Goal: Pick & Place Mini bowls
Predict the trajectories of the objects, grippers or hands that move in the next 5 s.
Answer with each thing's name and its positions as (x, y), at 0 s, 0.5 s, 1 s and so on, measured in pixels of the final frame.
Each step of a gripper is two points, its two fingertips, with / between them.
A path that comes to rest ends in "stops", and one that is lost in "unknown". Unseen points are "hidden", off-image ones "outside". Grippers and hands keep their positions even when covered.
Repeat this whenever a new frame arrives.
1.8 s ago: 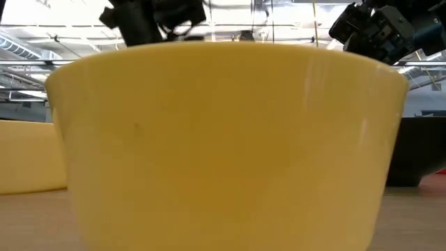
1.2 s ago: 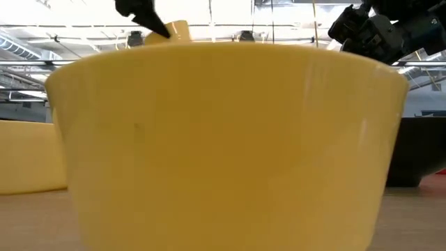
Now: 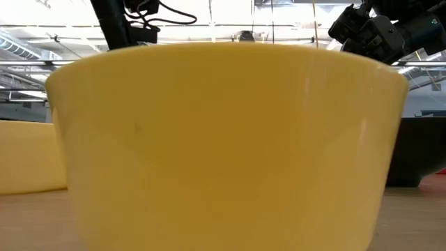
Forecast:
robot's left gripper: (139, 84)/(140, 85) (138, 84)/(139, 85) (137, 82)/(139, 84) (149, 58)/(153, 56) (160, 49)/(165, 43) (178, 1)/outside outside outside outside outside outside
robot's right gripper: (312, 73)/(308, 79) (312, 73)/(308, 79) (312, 73)/(308, 78) (304, 65)/(301, 72) (276, 105)/(275, 104) (258, 133)/(261, 128) (262, 151)/(263, 148) (253, 145)/(253, 145) (234, 111)/(234, 111) (218, 100)/(218, 100) (196, 137)/(196, 137)

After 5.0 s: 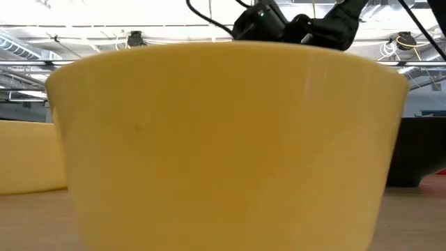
robot's left gripper: outside outside (151, 10)/outside (178, 81)/(172, 77) (193, 130)/(184, 132) (192, 150)/(188, 152) (196, 113)/(195, 113) (178, 27)/(178, 27) (123, 49)/(125, 50) (116, 81)/(117, 82) (114, 88)/(116, 89)
robot's right gripper: (196, 137)/(196, 137) (198, 133)/(198, 132) (237, 83)/(235, 87) (297, 82)/(295, 86) (302, 86)/(300, 90) (302, 86)/(300, 90) (302, 85)/(300, 90) (302, 85)/(300, 90) (301, 84)/(298, 88) (298, 80)/(296, 85) (299, 81)/(297, 85)

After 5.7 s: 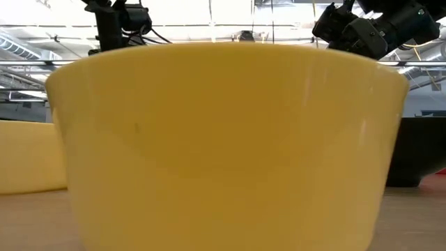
yellow mini bowl: (25, 157) (25, 157) (25, 157) (25, 157) (25, 157) (25, 157) (67, 108) (143, 42) (169, 48) hidden hidden
robot's left gripper: (118, 88)/(121, 90) (117, 86)/(121, 88) (144, 62)/(149, 53) (135, 36)/(131, 20) (69, 121)/(66, 109) (55, 161)/(48, 155) (77, 136)/(77, 135) (165, 57)/(165, 57) (164, 54)/(164, 54) (138, 70)/(138, 70) (120, 77)/(120, 77)

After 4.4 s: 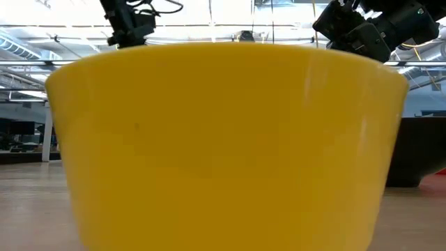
robot's left gripper: (144, 67)/(144, 67) (120, 77)/(120, 77) (122, 77)/(122, 77) (119, 77)/(124, 77) (119, 69)/(125, 69) (135, 57)/(141, 54) (149, 49)/(154, 44) (154, 44)/(159, 38) stops
robot's right gripper: (298, 79)/(294, 82) (298, 80)/(294, 82) (298, 80)/(294, 82) (298, 80)/(294, 82) (314, 103)/(314, 102) (378, 108)/(376, 115) (407, 104)/(404, 112) (425, 105)/(425, 109) (427, 141)/(427, 143) (390, 146)/(390, 146) (297, 117)/(297, 117)

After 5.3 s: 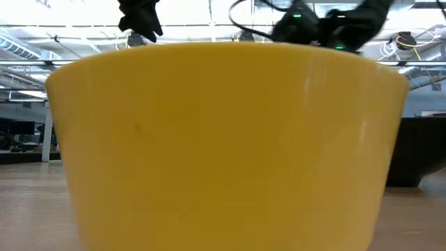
robot's left gripper: (157, 41)/(162, 34) (159, 37)/(163, 30) (159, 38)/(161, 29) (170, 71)/(166, 63) (183, 100)/(175, 99) (191, 140)/(184, 147) (188, 147)/(188, 147) (212, 68)/(212, 68) (155, 30)/(155, 30) (114, 53)/(115, 53) (119, 74)/(120, 74)
robot's right gripper: (252, 129)/(252, 129) (199, 139)/(199, 139) (210, 118)/(210, 120) (268, 70)/(264, 77) (311, 48)/(305, 58) (321, 44)/(314, 55) stops

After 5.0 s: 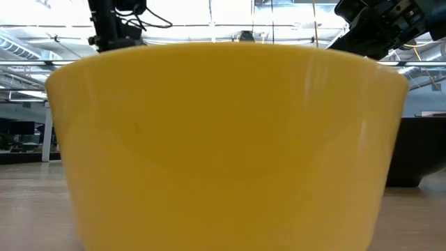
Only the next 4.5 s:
robot's left gripper: (119, 74)/(120, 74) (116, 79)/(116, 79) (118, 84)/(118, 84) (118, 89)/(119, 90) (115, 85)/(121, 87) (131, 69)/(138, 65) (157, 52)/(163, 45) (160, 45)/(165, 35) (160, 41)/(165, 32) (161, 36)/(164, 26)
robot's right gripper: (322, 46)/(315, 56) (322, 46)/(314, 56) (322, 46)/(315, 56) (323, 47)/(315, 57) (323, 46)/(314, 55) (309, 44)/(302, 50) (361, 74)/(347, 82) (353, 122)/(341, 124) (364, 151)/(352, 153) (270, 117)/(270, 117)

